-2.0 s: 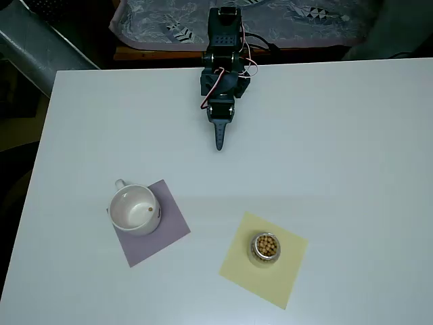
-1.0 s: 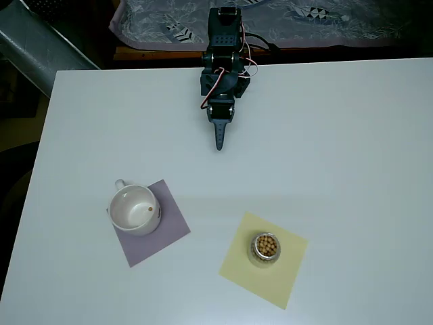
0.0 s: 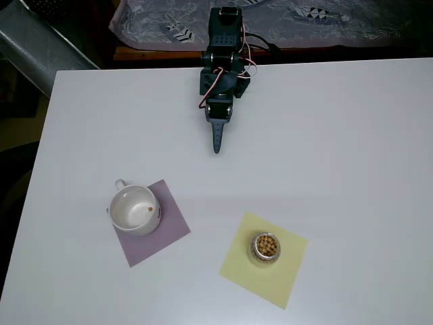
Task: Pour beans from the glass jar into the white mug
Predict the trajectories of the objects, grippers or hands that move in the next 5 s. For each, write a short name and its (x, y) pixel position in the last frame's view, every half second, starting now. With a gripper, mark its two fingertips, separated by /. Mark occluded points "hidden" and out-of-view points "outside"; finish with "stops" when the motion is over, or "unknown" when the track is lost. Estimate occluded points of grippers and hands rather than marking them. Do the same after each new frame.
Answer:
glass jar of beans: (265, 248) (265, 248) (265, 248) (264, 249) (262, 249) (262, 249) (242, 246) (212, 233) (192, 229) (171, 224) (162, 223)
gripper: (216, 153)/(216, 154) (197, 143)/(236, 149) (221, 188)/(275, 187) (242, 239)/(299, 234) (241, 257)/(292, 253) (250, 264)/(276, 261) (235, 260)/(261, 258) (206, 248)/(225, 245) (187, 242)/(190, 242) (169, 237)/(169, 238) (164, 231)/(160, 232)

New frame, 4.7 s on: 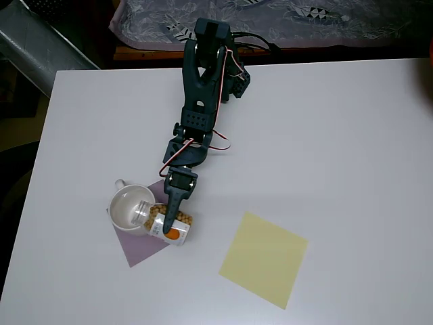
glass jar of beans: (163, 223) (161, 223) (160, 223) (158, 223) (159, 222) (161, 221) (194, 214) (236, 204) (262, 233) (265, 242) (265, 243)
gripper: (164, 234)/(163, 236) (165, 230)/(158, 230) (167, 232)/(154, 232) (165, 233)/(149, 234) (166, 233)/(149, 234) (166, 231)/(154, 235) (176, 225)/(191, 230) (224, 217)/(252, 217) (250, 246)/(276, 243) (255, 257)/(281, 253) (245, 241)/(294, 234)

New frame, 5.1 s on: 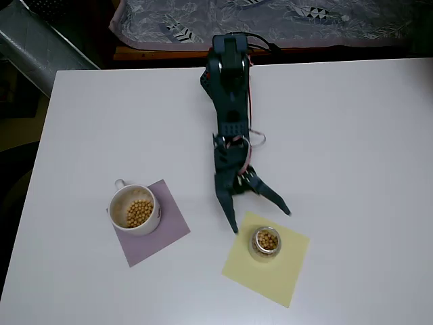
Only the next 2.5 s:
gripper: (239, 231)/(287, 224) (213, 171)/(230, 164) (204, 164)/(208, 161) (213, 155)/(213, 155) (217, 152)/(217, 152) (217, 152)/(217, 152)

